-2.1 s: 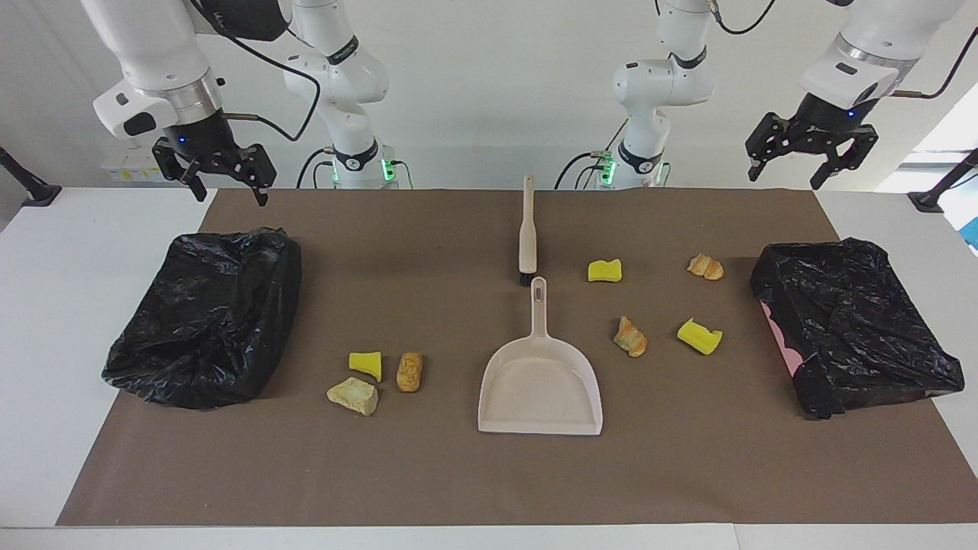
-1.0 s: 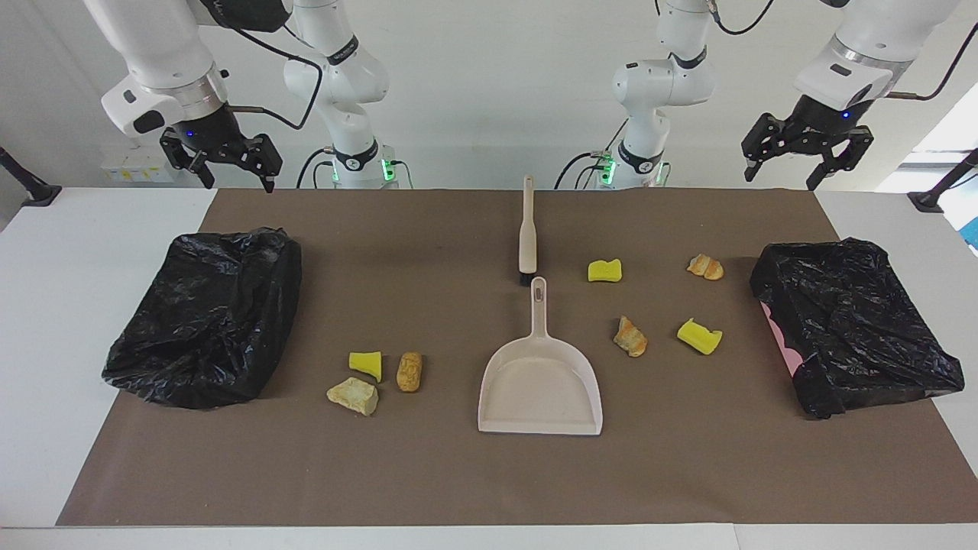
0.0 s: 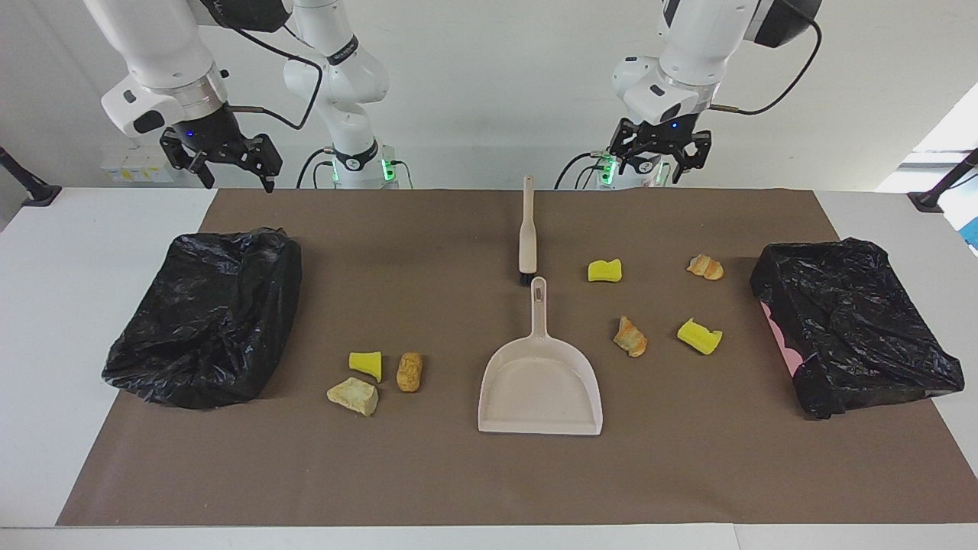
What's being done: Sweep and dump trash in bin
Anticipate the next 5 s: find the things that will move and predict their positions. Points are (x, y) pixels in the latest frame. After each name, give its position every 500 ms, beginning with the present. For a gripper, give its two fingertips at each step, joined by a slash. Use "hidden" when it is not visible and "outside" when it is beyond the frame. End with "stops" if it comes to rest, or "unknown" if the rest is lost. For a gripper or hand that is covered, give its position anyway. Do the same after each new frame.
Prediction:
beige hand brush: (527, 232) (527, 232) (527, 232) (527, 232) (527, 232) hidden hidden hidden hidden (611, 226) (672, 234)
robot's left gripper: (622, 172)/(671, 180) (575, 170)/(619, 177) (554, 167)/(595, 174) (532, 162)/(572, 170) (521, 187)/(558, 193) (521, 202)/(557, 207) (512, 195)/(546, 200) (525, 200)/(534, 201) (537, 193)/(547, 193) (590, 186)/(601, 185) (645, 195)/(655, 191)
robot's right gripper: (213, 185)/(269, 189) (211, 185)/(266, 189) (256, 209)/(310, 207) (332, 261)/(383, 258) (415, 285)/(463, 286) (471, 294)/(517, 298) (512, 307)/(555, 311) (519, 308)/(562, 313) (531, 315)/(545, 317) (520, 318)/(535, 320) (495, 310)/(511, 307)

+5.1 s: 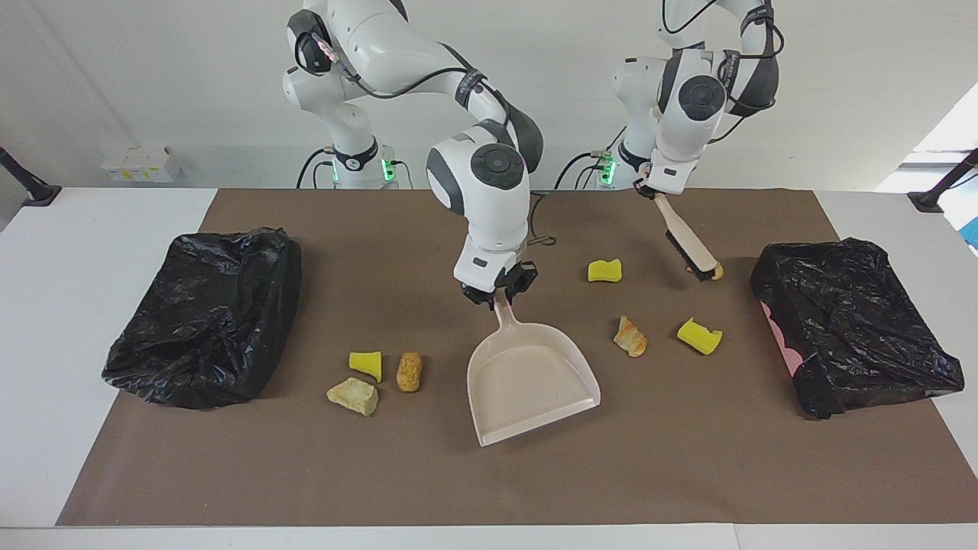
beige dustpan: (529, 371) (528, 340) (507, 307) (496, 285) (511, 281) stops
beige hand brush: (683, 235) (714, 234) (707, 236) (666, 245) (618, 247) (590, 251) (566, 252) (598, 260) (677, 283) (725, 302) (711, 309)
yellow and green sponge piece: (605, 270) (605, 270) (605, 270) (601, 270) (579, 269) (556, 268) (523, 272) stops
small croissant piece: (704, 267) (704, 267) (698, 268) (660, 271) (609, 277) (587, 278) (568, 278) stops
long yellow sponge piece: (698, 336) (698, 336) (698, 336) (698, 336) (698, 336) (698, 336) (698, 336) (698, 336) (698, 336) (698, 336) (676, 334)
robot's left gripper: (653, 197)/(662, 193) (678, 203)/(686, 197) (677, 207)/(685, 202) (641, 208)/(651, 205) (599, 211)/(609, 210) (574, 215)/(584, 215) (547, 213)/(557, 214) (575, 212)/(585, 212) (666, 240)/(677, 240) (716, 259)/(728, 257) (698, 271)/(710, 271)
robot's right gripper: (490, 307)/(505, 302) (466, 295)/(476, 285) (443, 283)/(447, 270) (439, 274)/(441, 262) (456, 278)/(456, 267) (466, 284)/(466, 272) (464, 280)/(464, 269) stops

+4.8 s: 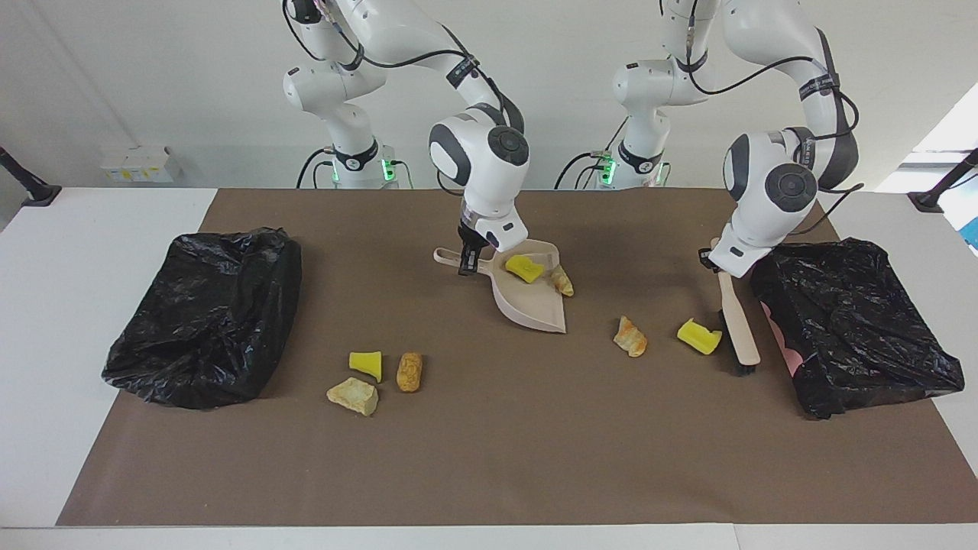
beige dustpan: (516, 283) (516, 283) (516, 283) (516, 283) (516, 284) (515, 286) (508, 286) (453, 284) (370, 281) (262, 270) (166, 261)
beige hand brush: (735, 315) (679, 301) (623, 286) (567, 270) (560, 265) (581, 270) (588, 272) (566, 255) (547, 225) (536, 208) (536, 205)
yellow and green sponge piece: (524, 267) (524, 267) (524, 267) (526, 257) (519, 255) (517, 258) (509, 258) (455, 256) (377, 252) (271, 241) (181, 231)
small croissant piece: (561, 280) (559, 277) (557, 274) (552, 264) (542, 257) (542, 262) (535, 263) (484, 258) (409, 252) (304, 243) (215, 240)
pointed croissant piece: (630, 338) (599, 321) (568, 304) (527, 276) (518, 273) (518, 279) (511, 280) (457, 277) (379, 275) (271, 264) (176, 254)
long yellow sponge piece: (698, 336) (648, 330) (597, 325) (541, 307) (528, 298) (541, 306) (540, 309) (487, 306) (405, 304) (290, 293) (187, 288)
robot's left gripper: (716, 269)/(728, 268) (661, 268)/(672, 268) (611, 251)/(622, 253) (576, 230)/(586, 234) (556, 221)/(566, 224) (577, 230)/(587, 230) (574, 230)/(584, 229) (554, 221)/(564, 220) (534, 191)/(544, 191) (521, 175)/(531, 174) (522, 175)/(531, 175)
robot's right gripper: (463, 274)/(465, 263) (464, 274)/(465, 263) (464, 274)/(465, 262) (463, 274)/(465, 262) (462, 274)/(464, 263) (462, 279)/(463, 267) (448, 283)/(450, 271) (388, 290)/(389, 276) (299, 289)/(302, 274) (182, 276)/(186, 261) (75, 245)/(84, 231)

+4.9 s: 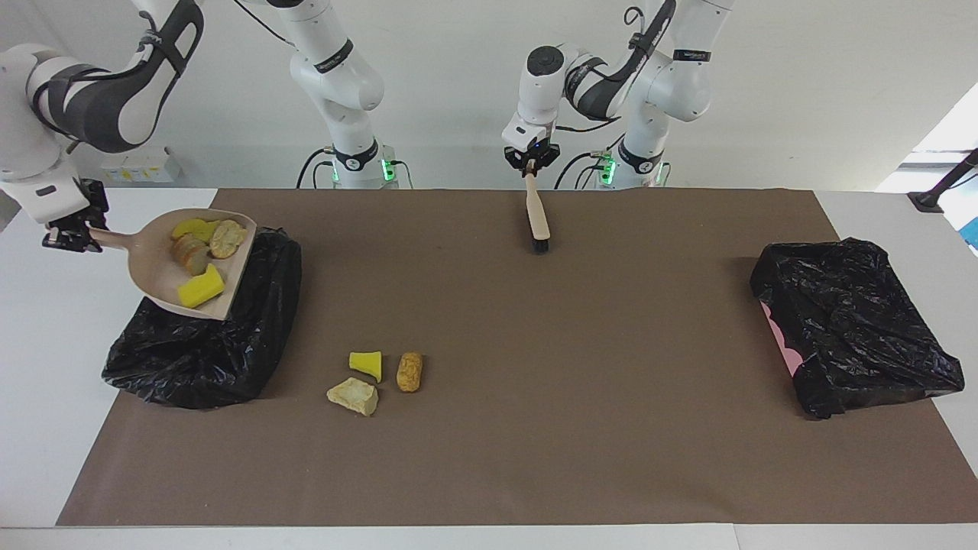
beige dustpan: (180, 261) (132, 261) (139, 259) (135, 251) (170, 252) (256, 270) (342, 299) (417, 329) (478, 345) (520, 351) (533, 353)
yellow and green sponge piece: (194, 231) (149, 232) (190, 246) (206, 254) (215, 258) hidden (251, 267) stops
small croissant piece: (228, 238) (182, 244) (222, 271) (226, 274) (228, 277) hidden (228, 277) stops
pointed croissant piece: (190, 254) (144, 257) (184, 271) (194, 281) (200, 287) hidden (200, 287) stops
long yellow sponge piece: (200, 287) (155, 290) (186, 310) stops
robot's left gripper: (522, 175)/(531, 174) (518, 175)/(538, 174) (519, 193)/(555, 194) (572, 220)/(615, 224) (645, 218)/(696, 223) (721, 177)/(778, 182) (744, 180)/(803, 185) (755, 176)/(814, 180) (771, 172)/(830, 175) (766, 174)/(825, 177) (755, 174)/(814, 178)
robot's right gripper: (101, 251)/(108, 237) (37, 240)/(47, 226) (55, 221)/(67, 208) (39, 197)/(53, 185) (79, 202)/(94, 192) (172, 230)/(184, 218) (279, 256)/(292, 245) (372, 279)/(387, 272) (458, 281)/(473, 278) (522, 293)/(536, 293) (506, 280)/(548, 280)

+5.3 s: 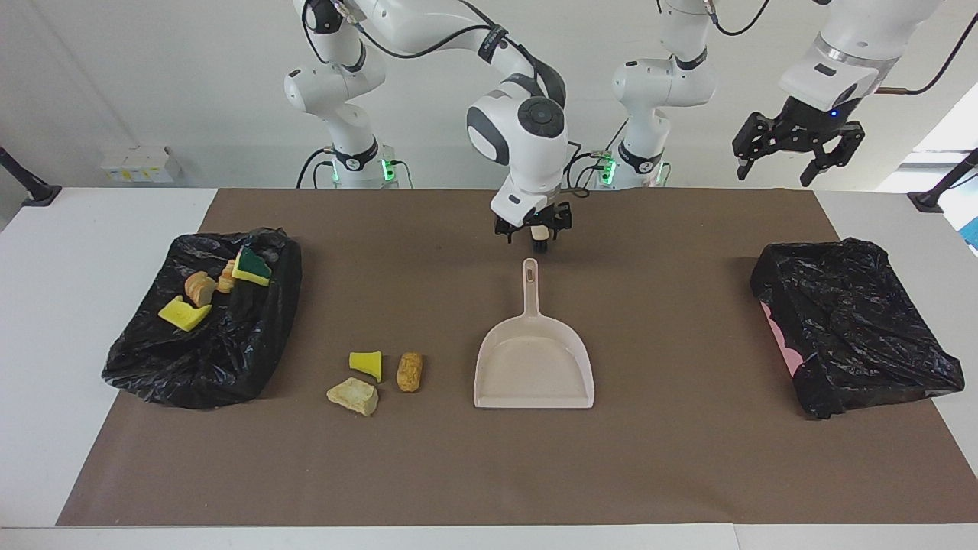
beige hand brush: (535, 203) (535, 203) (535, 203) (535, 203) hidden (501, 226) (466, 244) (422, 261) (376, 288) (346, 319) (324, 351)
robot's left gripper: (745, 176)/(803, 181) (675, 211)/(730, 219) (592, 240)/(642, 248) (529, 271)/(574, 276) (511, 287)/(552, 289) (517, 292)/(547, 292) (525, 293)/(539, 293) (543, 293)/(558, 295) (576, 284)/(589, 291) (582, 287)/(593, 297) (584, 297)/(593, 307)
robot's right gripper: (510, 243)/(551, 240) (515, 203)/(552, 200) (512, 188)/(545, 186) (524, 179)/(543, 178) (527, 179)/(537, 179) (507, 193)/(517, 195) (474, 210)/(484, 213) (435, 223)/(445, 226) (377, 241)/(389, 243) (327, 272)/(339, 273) (305, 304)/(318, 303)

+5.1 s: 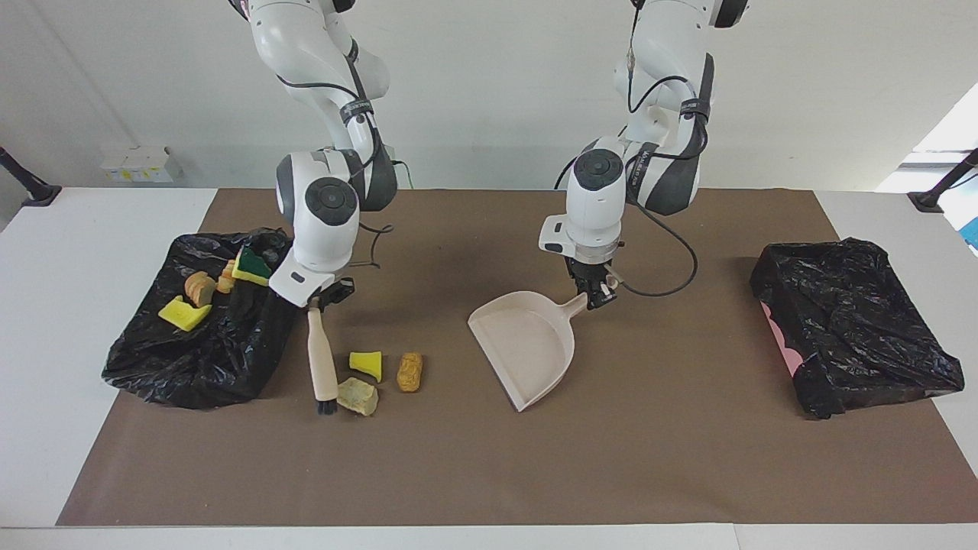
beige dustpan: (532, 339) (524, 334) (520, 330) (521, 329) (527, 327) (593, 310) (708, 292) (810, 277) (876, 270) (921, 265) (935, 260)
beige hand brush: (321, 356) (379, 354) (454, 331) (480, 307) (451, 294) (449, 278) (462, 271) (490, 257) (523, 244) (538, 247) (539, 249)
short yellow sponge piece: (365, 364) (407, 353) (470, 330) (507, 308) (512, 307) (577, 287) (682, 270) (775, 256) (825, 254) (834, 265) (822, 273)
brown bread nugget: (410, 371) (440, 363) (492, 341) (534, 318) (542, 320) (611, 303) (723, 280) (822, 261) (870, 254) (869, 262) (850, 272)
pale bread chunk: (356, 396) (403, 390) (475, 367) (521, 343) (527, 342) (593, 324) (712, 304) (817, 285) (870, 280) (879, 294) (866, 310)
robot's left gripper: (583, 297)/(591, 307) (572, 293)/(580, 303) (572, 291)/(579, 302) (572, 292)/(580, 302) (583, 295)/(589, 306) (645, 280)/(652, 292) (773, 247)/(783, 259) (872, 222)/(888, 231) (943, 209)/(961, 218) outside outside
robot's right gripper: (307, 310)/(320, 309) (346, 322)/(358, 321) (433, 295)/(443, 292) (464, 270)/(474, 266) (428, 255)/(440, 252) (428, 233)/(440, 231) (433, 232)/(444, 230) (477, 218)/(488, 216) (511, 203)/(522, 203) (531, 213)/(540, 213) (522, 214)/(546, 214)

